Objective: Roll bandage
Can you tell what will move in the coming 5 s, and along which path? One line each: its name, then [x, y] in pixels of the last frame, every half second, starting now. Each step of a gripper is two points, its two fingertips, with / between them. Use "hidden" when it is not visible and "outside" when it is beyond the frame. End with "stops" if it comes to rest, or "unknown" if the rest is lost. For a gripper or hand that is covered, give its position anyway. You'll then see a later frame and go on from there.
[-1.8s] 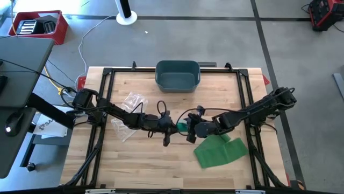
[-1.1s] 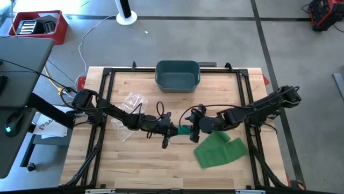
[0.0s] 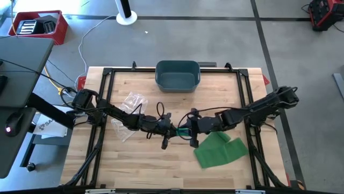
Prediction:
robot's left gripper: [183, 133]/[183, 133] [183, 133]/[183, 133] [183, 130]/[183, 130] [183, 133]/[183, 134] [181, 136]/[181, 136] [175, 134]/[175, 135] [175, 133]/[175, 133] [176, 131]/[176, 132] [176, 131]/[176, 132] [176, 132]/[176, 132] [175, 132]/[174, 137]
robot's right gripper: [179, 131]/[179, 128] [179, 134]/[179, 132] [182, 130]/[182, 130] [183, 123]/[183, 123] [194, 124]/[194, 122] [191, 141]/[192, 135] [189, 142]/[190, 135] [191, 140]/[193, 134] [189, 137]/[191, 131] [187, 135]/[188, 129] [187, 133]/[187, 132]

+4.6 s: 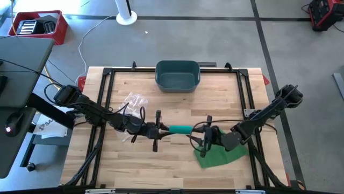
robot's left gripper: [176, 132]/[176, 132] [175, 132]/[173, 137] [176, 127]/[176, 129] [176, 129]/[176, 129] [174, 127]/[174, 127] [174, 127]/[174, 127] [172, 124]/[172, 124] [171, 120]/[171, 121] [168, 129]/[168, 129] [166, 131]/[166, 132] [166, 132]/[166, 132]
robot's right gripper: [186, 135]/[187, 130] [187, 133]/[187, 133] [188, 135]/[188, 135] [189, 141]/[189, 135] [193, 138]/[195, 130] [186, 128]/[189, 120] [184, 126]/[184, 126] [183, 139]/[183, 139] [181, 136]/[181, 135] [175, 137]/[176, 128] [172, 132]/[173, 128]

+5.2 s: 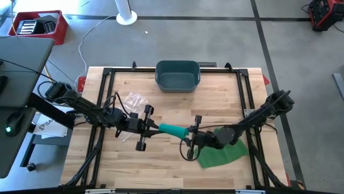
teal bandage roll: [173, 131] [172, 130] [171, 130] [171, 129] [173, 127] [174, 124] [176, 123] [173, 121] [168, 117] [165, 118] [164, 120]
robot's left gripper: [166, 131]/[166, 132] [164, 132]/[164, 132] [164, 129]/[164, 129] [164, 129]/[164, 130] [166, 126]/[166, 126] [168, 122]/[168, 122] [171, 123]/[171, 123] [168, 127]/[168, 127] [161, 118]/[161, 118] [161, 121]/[161, 121] [162, 121]/[162, 121]
robot's right gripper: [174, 134]/[175, 131] [175, 141]/[176, 130] [173, 127]/[174, 126] [175, 142]/[175, 142] [172, 135]/[172, 135] [173, 137]/[173, 137] [174, 126]/[174, 126] [173, 122]/[173, 122] [164, 115]/[165, 113] [164, 122]/[165, 118] [168, 130]/[166, 124]

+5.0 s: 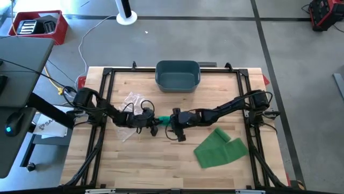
teal bandage roll: [164, 120] [163, 119] [163, 119] [163, 119] [163, 120] [163, 122] [164, 124] [163, 126] [160, 126] stops
robot's left gripper: [162, 121]/[162, 121] [162, 119]/[162, 119] [162, 119]/[162, 119] [162, 119]/[162, 119] [162, 120]/[162, 120] [162, 123]/[162, 123] [162, 125]/[162, 125] [162, 126]/[162, 129] [151, 124]/[152, 128] [149, 129]/[149, 132] [151, 123]/[151, 125]
robot's right gripper: [168, 130]/[166, 124] [166, 130]/[165, 126] [164, 128]/[164, 124] [166, 127]/[165, 125] [167, 126]/[167, 126] [167, 120]/[167, 120] [167, 124]/[167, 120] [168, 126]/[168, 121] [164, 126]/[164, 121] [160, 126]/[161, 121] [162, 137]/[161, 131]

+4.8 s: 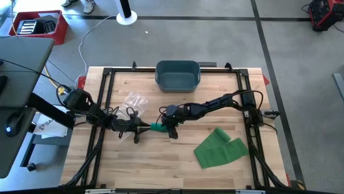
teal bandage roll: [160, 127] [160, 124] [161, 127] [159, 130] [158, 131] [156, 129] [154, 127] [155, 124] [157, 120] [173, 120] [181, 122]
robot's left gripper: [150, 126]/[150, 129] [155, 120]/[155, 123] [157, 122]/[157, 124] [154, 130]/[154, 132] [153, 128]/[153, 130] [150, 127]/[151, 130] [150, 128]/[150, 130] [150, 129]/[150, 129] [142, 125]/[142, 125] [139, 133]/[139, 133] [123, 133]/[123, 133]
robot's right gripper: [162, 132]/[162, 127] [162, 135]/[161, 130] [169, 123]/[169, 118] [161, 130]/[161, 124] [161, 134]/[161, 129] [159, 136]/[160, 130] [158, 134]/[160, 127] [159, 129]/[160, 125] [165, 122]/[165, 121] [187, 122]/[187, 121] [184, 127]/[184, 119]

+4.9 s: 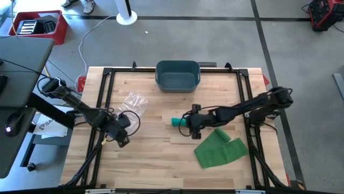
clear plastic bag: [125, 127] [131, 127] [137, 125] [137, 126] [138, 127] [162, 137] [166, 137] [169, 136] [172, 135] stops
robot's left gripper: [125, 133]/[125, 133] [135, 133]/[135, 133] [143, 142]/[143, 143] [142, 137]/[139, 144] [142, 139]/[141, 140] [157, 135]/[157, 135] [159, 133]/[159, 133] [162, 132]/[162, 134] [166, 128]/[167, 133] [168, 132]/[168, 132] [170, 131]/[170, 131]
robot's right gripper: [186, 126]/[186, 119] [184, 128]/[185, 120] [181, 132]/[180, 123] [179, 127]/[180, 119] [179, 129]/[180, 121] [174, 140]/[172, 131] [164, 138]/[163, 133] [169, 131]/[169, 131] [174, 131]/[174, 131] stops

